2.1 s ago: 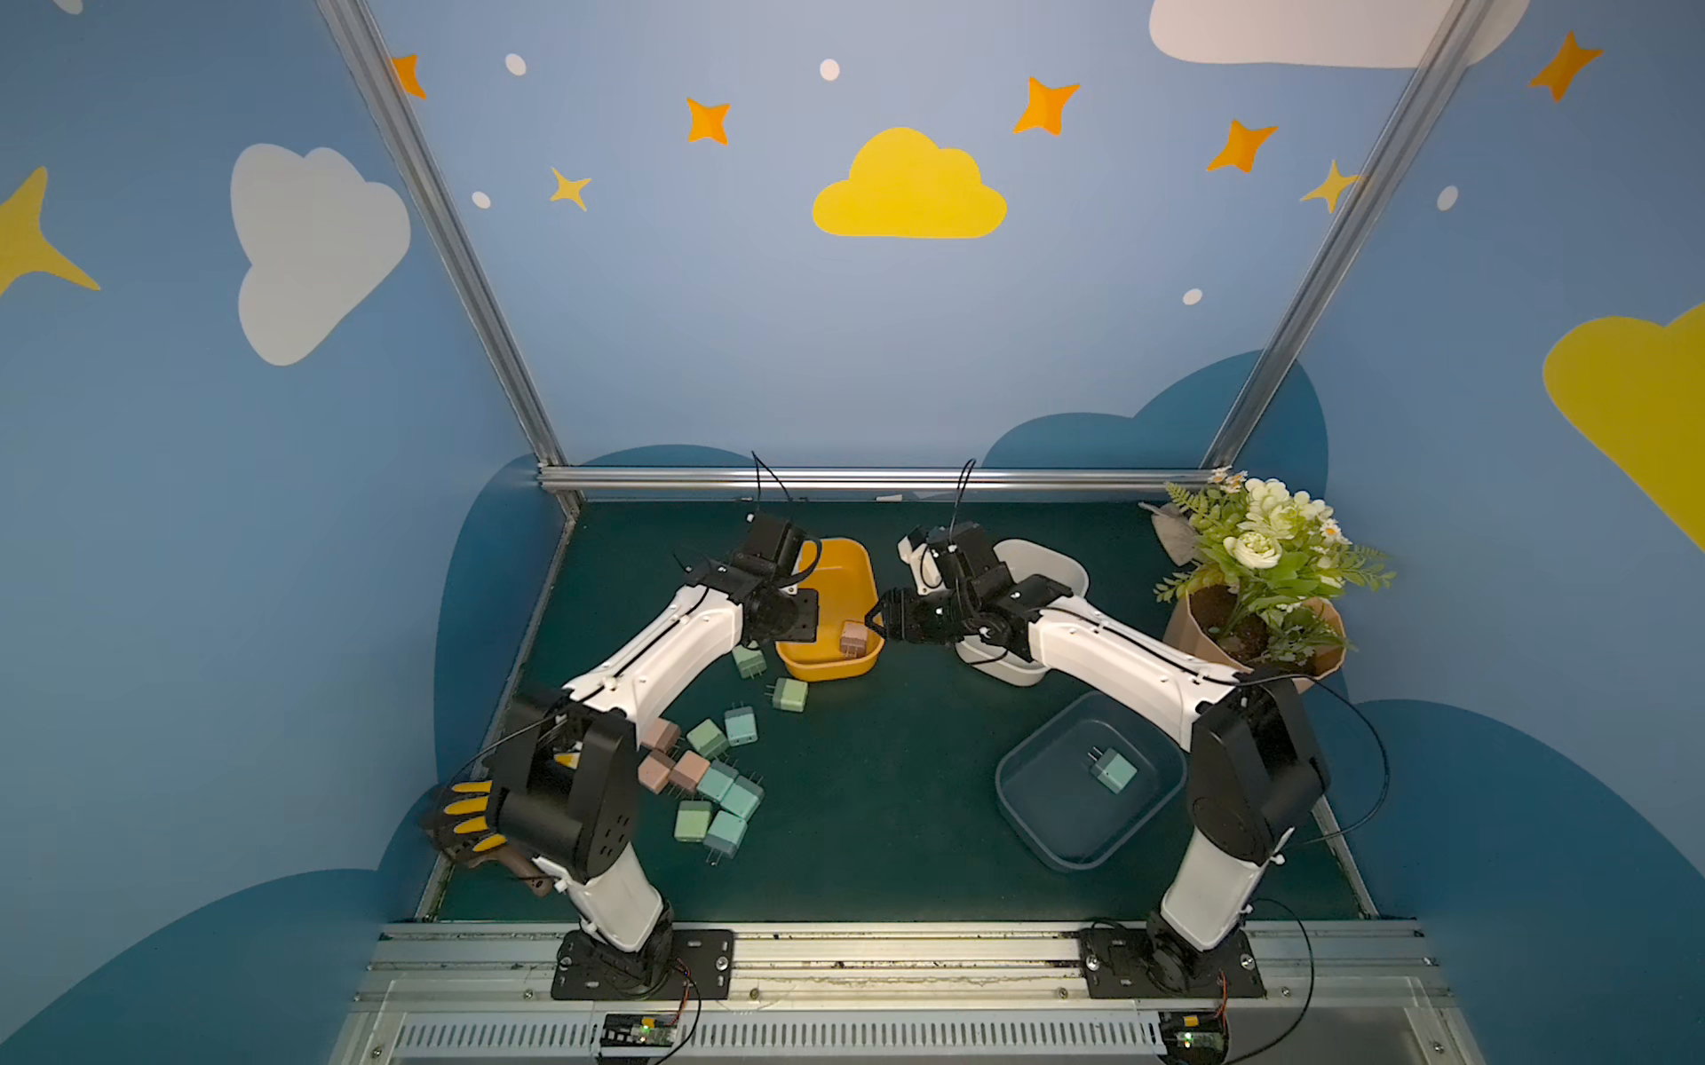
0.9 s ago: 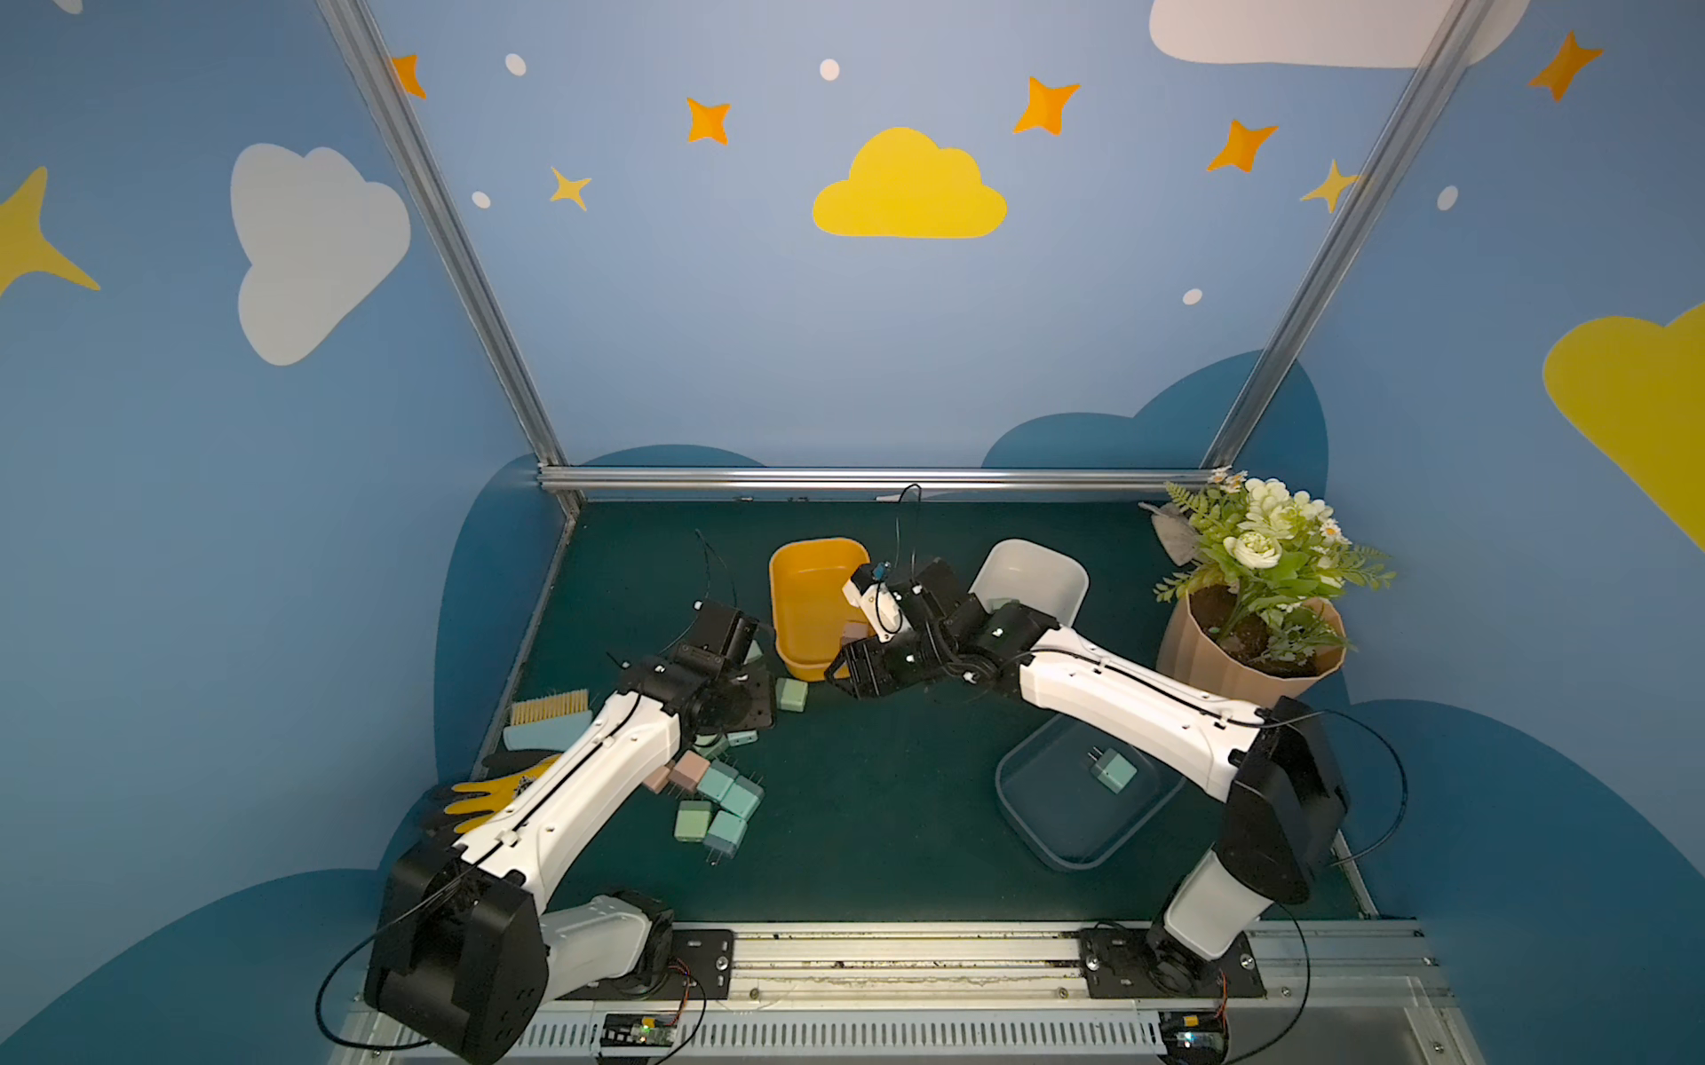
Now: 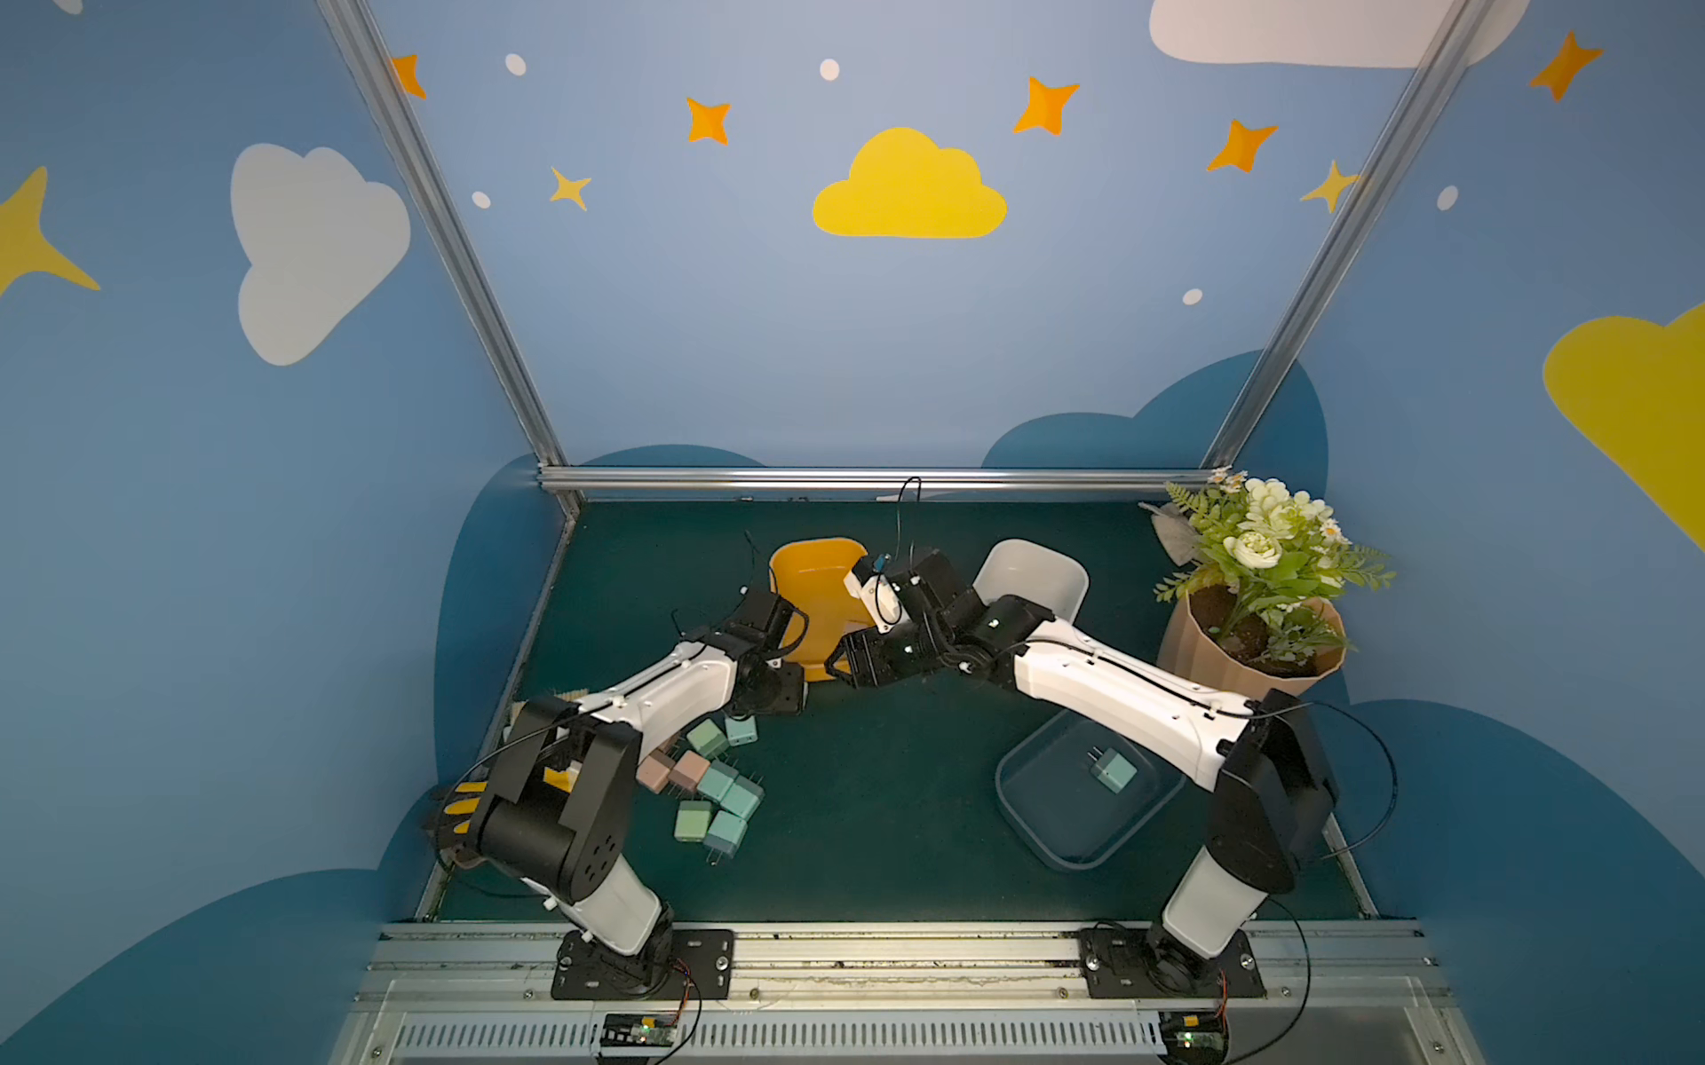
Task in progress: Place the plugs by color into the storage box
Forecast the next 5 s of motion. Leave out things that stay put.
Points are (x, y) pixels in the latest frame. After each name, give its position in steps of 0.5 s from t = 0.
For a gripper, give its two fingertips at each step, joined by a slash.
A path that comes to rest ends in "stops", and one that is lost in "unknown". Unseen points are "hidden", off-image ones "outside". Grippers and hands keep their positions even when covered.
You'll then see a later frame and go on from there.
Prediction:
left gripper: (767, 703)/(805, 708) (770, 698)/(805, 706) (773, 695)/(807, 706) (776, 695)/(807, 704) (776, 696)/(806, 706) (770, 701)/(799, 710) (762, 703)/(791, 711) (777, 681)/(806, 689) (838, 650)/(865, 660) (926, 631)/(951, 643) (974, 628)/(1000, 642)
right gripper: (823, 660)/(834, 676) (821, 660)/(831, 676) (821, 660)/(831, 676) (822, 666)/(833, 682) (824, 671)/(834, 687) (825, 669)/(836, 685) (828, 668)/(838, 684) (864, 655)/(872, 671) (927, 634)/(935, 652) (1003, 627)/(1012, 647) (1034, 623)/(1044, 646)

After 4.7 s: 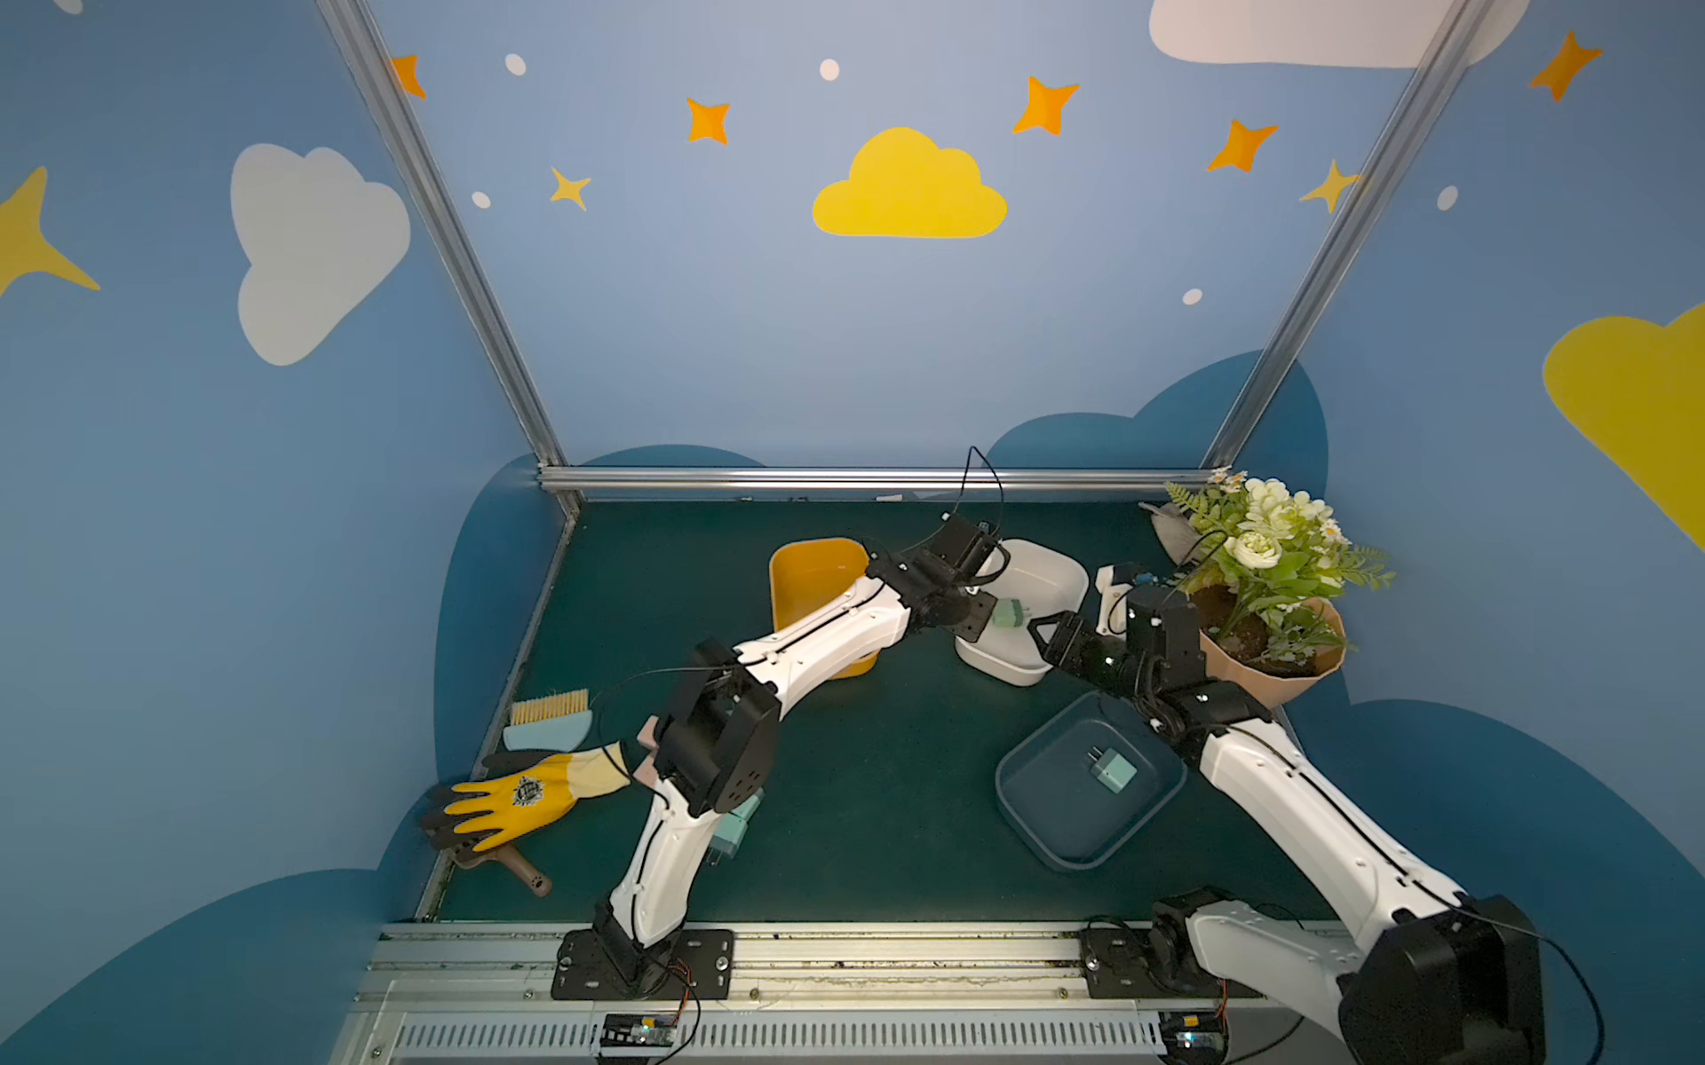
left gripper: (956, 626)/(980, 639) (982, 630)/(1010, 643) (982, 627)/(1014, 641) (937, 642)/(969, 656) (855, 700)/(887, 716) (773, 762)/(806, 773) (729, 787)/(765, 792) (710, 796)/(747, 797) (691, 805)/(728, 805) (687, 811)/(725, 810) (702, 809)/(738, 806)
right gripper: (1028, 626)/(1039, 647) (1036, 622)/(1047, 645) (1029, 617)/(1039, 639) (996, 618)/(1007, 641) (940, 631)/(950, 651) (878, 641)/(889, 659) (841, 650)/(852, 667) (807, 691)/(821, 705) (758, 730)/(778, 745) (726, 722)/(749, 739) (721, 725)/(748, 743)

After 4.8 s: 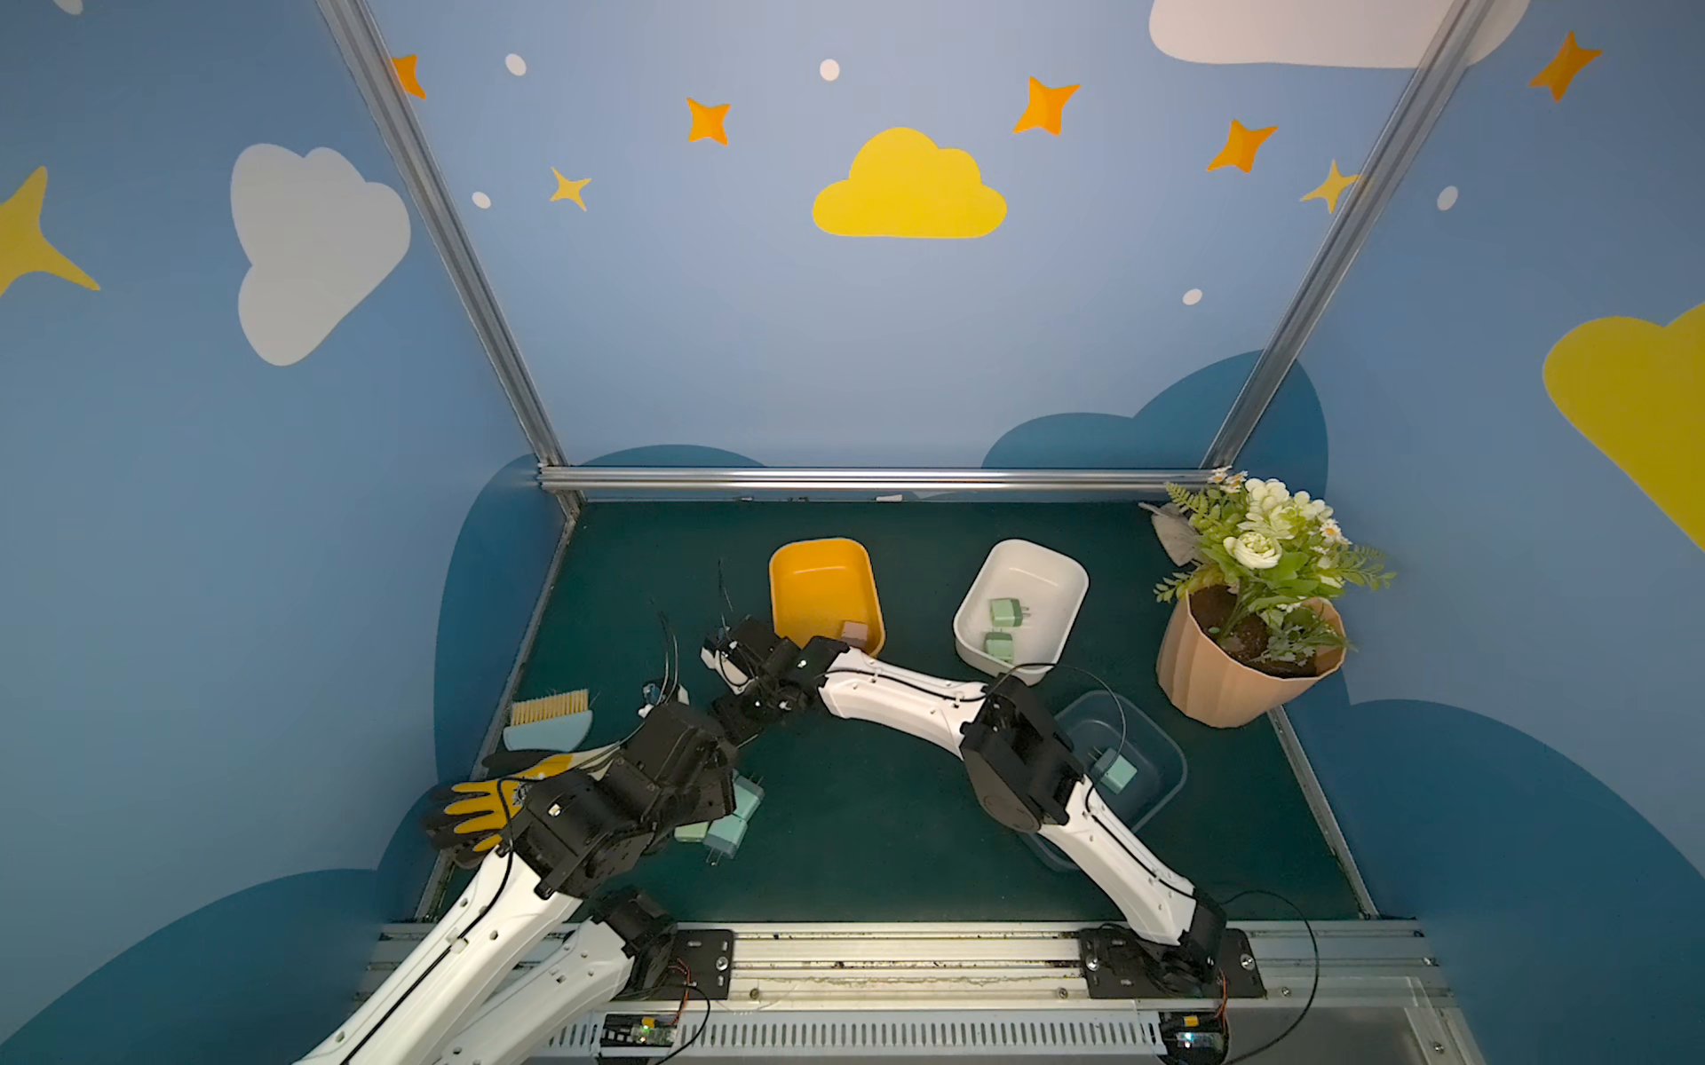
teal plug: hidden hidden hidden hidden hidden hidden (773, 724) (835, 716) hidden (1076, 775) (1071, 791)
left gripper: (698, 809)/(735, 807) (709, 808)/(744, 803) (713, 808)/(747, 802) (706, 815)/(741, 807) (690, 839)/(717, 815) (690, 841)/(717, 817) (705, 824)/(730, 800) (759, 761)/(770, 774) (858, 703)/(844, 738) (940, 711)/(922, 738) (975, 727)/(954, 751)
right gripper: (719, 724)/(746, 743) (723, 728)/(751, 745) (725, 729)/(754, 745) (727, 727)/(754, 743) (727, 727)/(754, 743) (733, 730)/(759, 745) (750, 724)/(778, 744) (820, 714)/(848, 736) (964, 730)/(988, 753) (1060, 772)/(1092, 783) (1060, 767)/(1100, 783)

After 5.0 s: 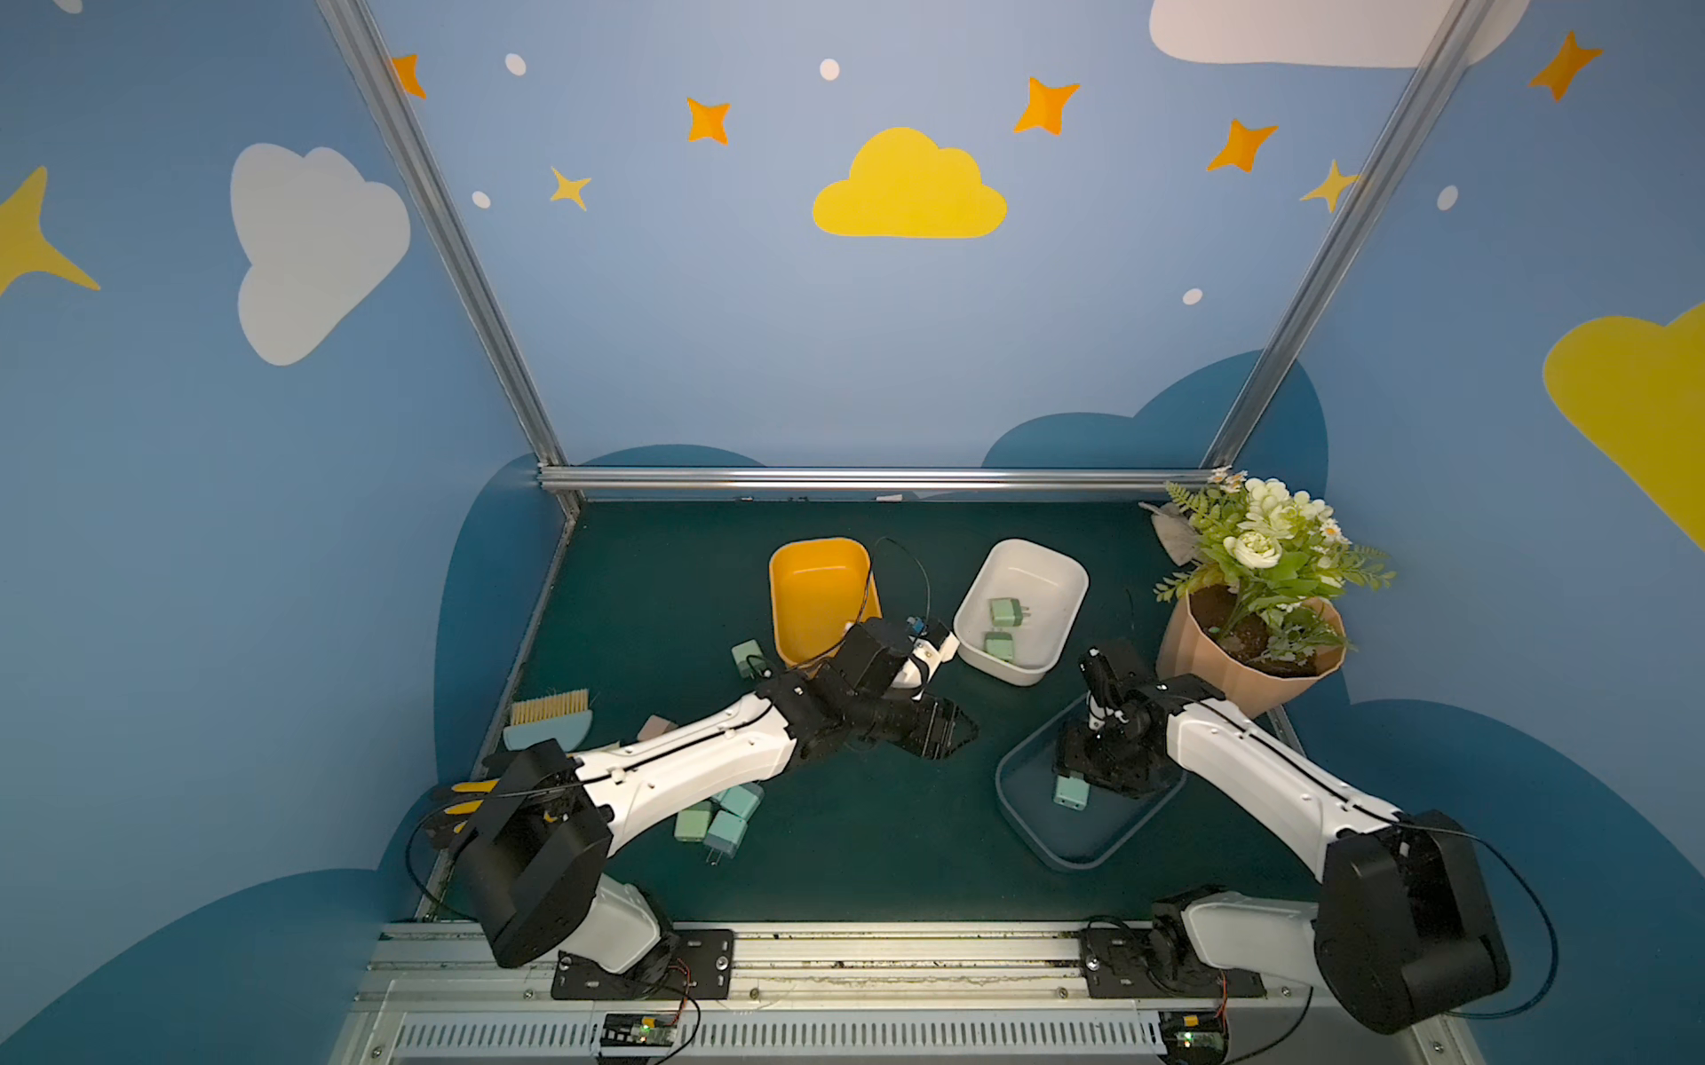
left gripper: (975, 727)/(954, 751) (952, 723)/(934, 751) (930, 719)/(914, 751) (807, 674)/(805, 706) (682, 698)/(714, 695) (687, 736)/(717, 729) (693, 755)/(719, 743) (699, 767)/(724, 752) (699, 769)/(722, 753) (698, 774)/(722, 758) (742, 739)/(757, 740)
right gripper: (1060, 767)/(1100, 783) (1022, 742)/(1052, 763) (983, 716)/(1004, 743) (892, 636)/(911, 663) (773, 604)/(797, 628) (733, 653)/(760, 675) (719, 672)/(747, 692) (724, 673)/(751, 692) (727, 674)/(751, 692) (721, 667)/(745, 686) (780, 647)/(801, 668)

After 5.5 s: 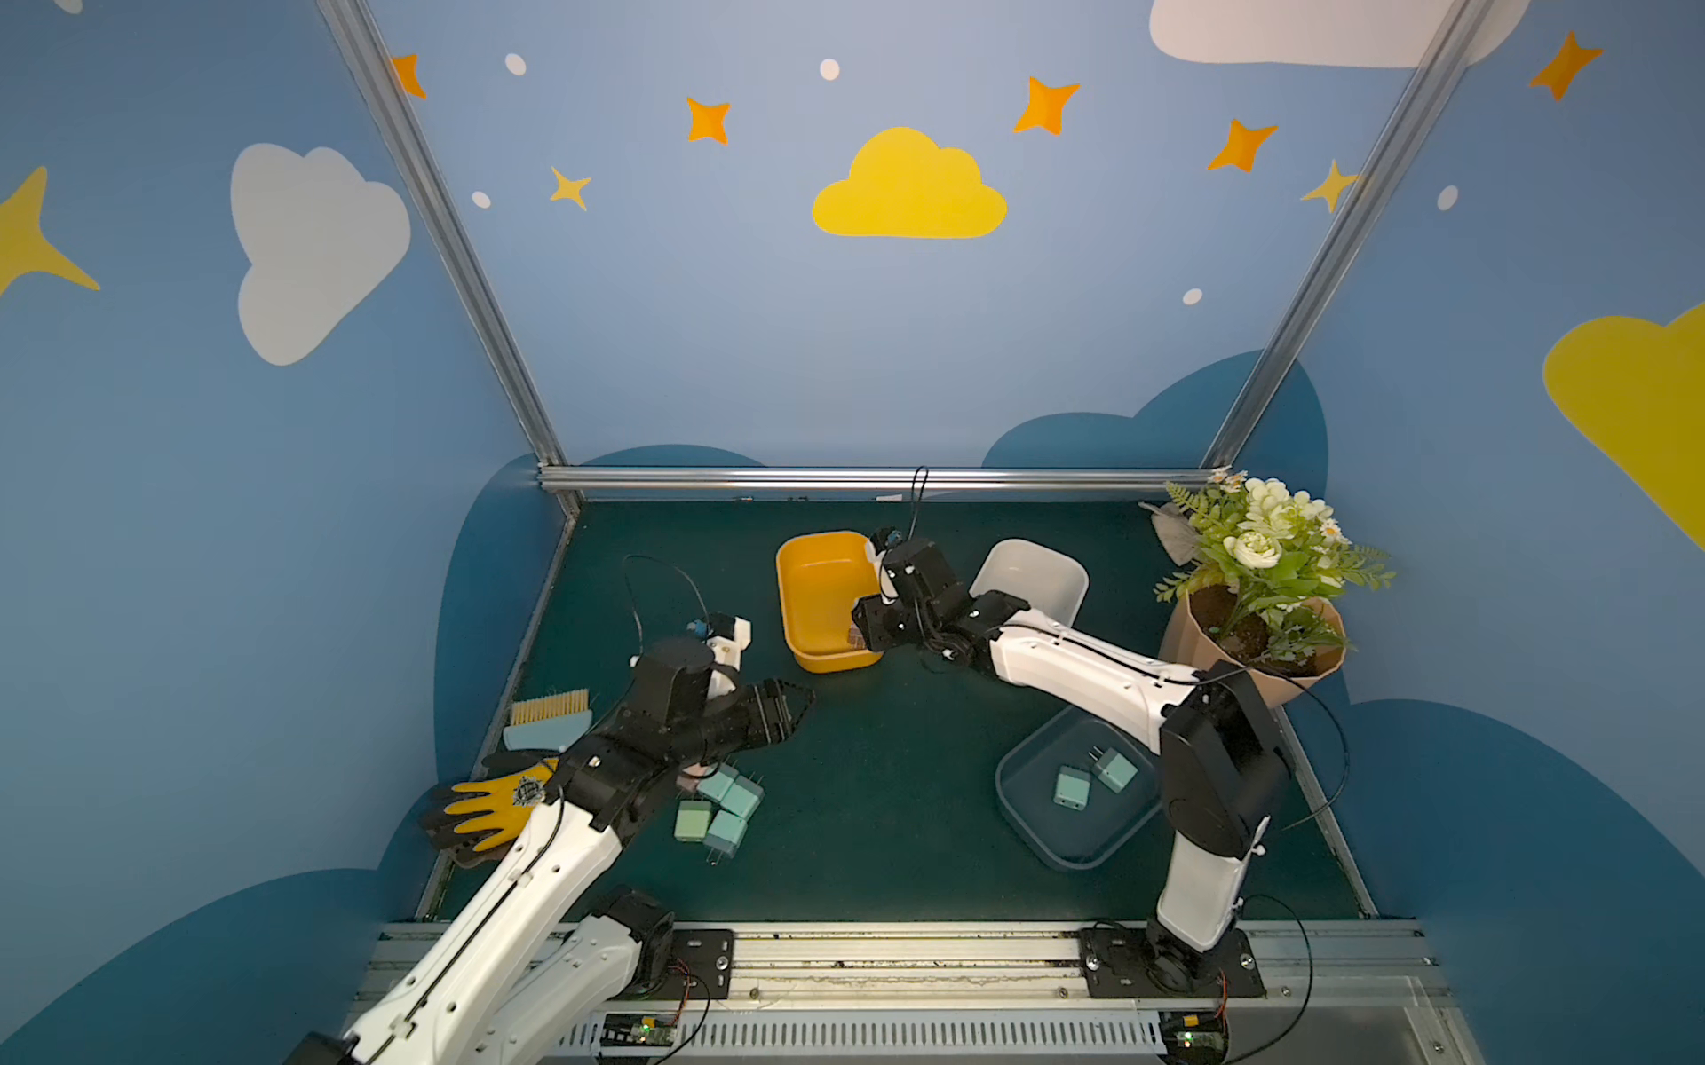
left gripper: (797, 695)/(802, 716) (866, 643)/(869, 662) (935, 591)/(935, 607) (959, 575)/(956, 591) (941, 586)/(939, 602) (883, 628)/(877, 652) (794, 695)/(791, 730) (714, 755)/(736, 761) (675, 756)/(701, 763) (658, 739)/(687, 751) (651, 733)/(683, 746)
right gripper: (855, 623)/(874, 647) (935, 619)/(959, 636) (1015, 616)/(1043, 625) (1026, 599)/(1066, 607) (999, 595)/(1039, 605) (937, 627)/(971, 641) (863, 690)/(887, 711) (841, 703)/(867, 724) (832, 699)/(857, 720) stops

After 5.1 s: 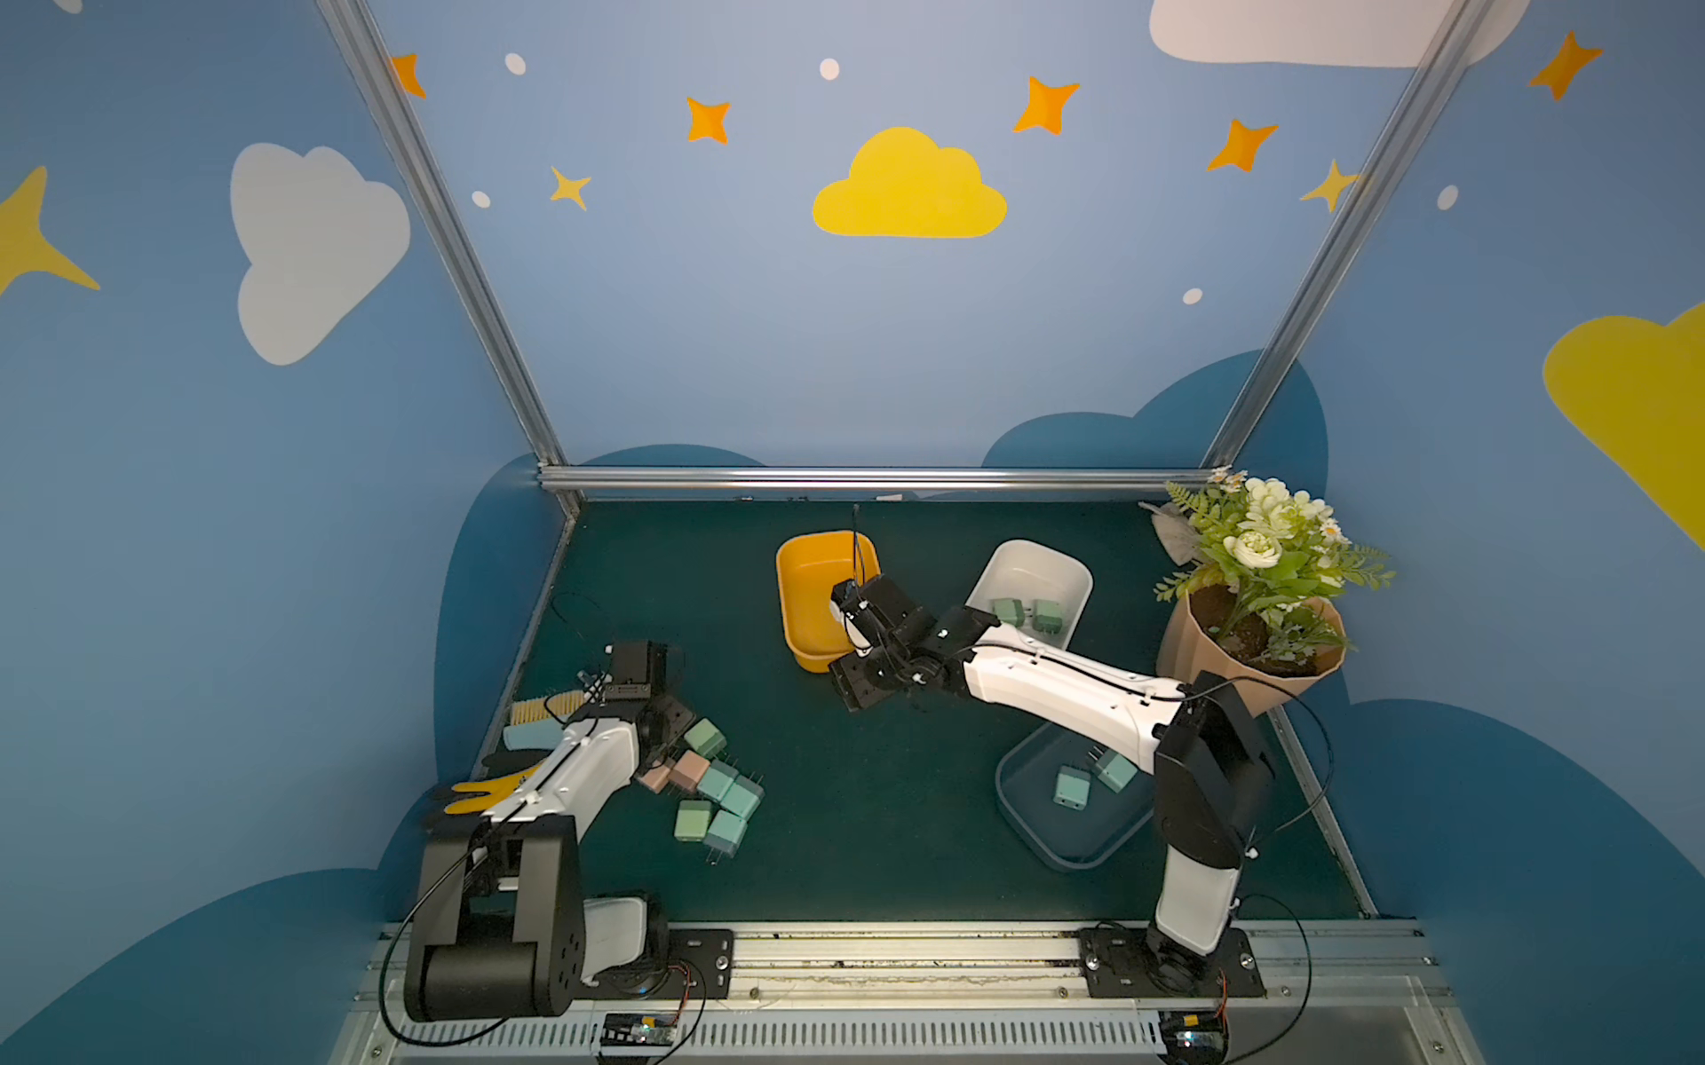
left gripper: (650, 732)/(682, 745) (647, 727)/(677, 743) (649, 725)/(677, 741) (654, 714)/(681, 730) (662, 698)/(689, 712) (739, 644)/(767, 653) (816, 609)/(847, 615) (823, 602)/(861, 610) (810, 620)/(847, 626) (781, 676)/(815, 682) (734, 749)/(769, 748)
right gripper: (828, 687)/(852, 708) (828, 684)/(852, 706) (816, 683)/(837, 703) (807, 680)/(828, 698) (807, 672)/(826, 689) (840, 642)/(856, 656) (857, 631)/(872, 644) (869, 631)/(882, 644) (863, 655)/(879, 668) (842, 700)/(861, 716) (800, 745)/(821, 758)

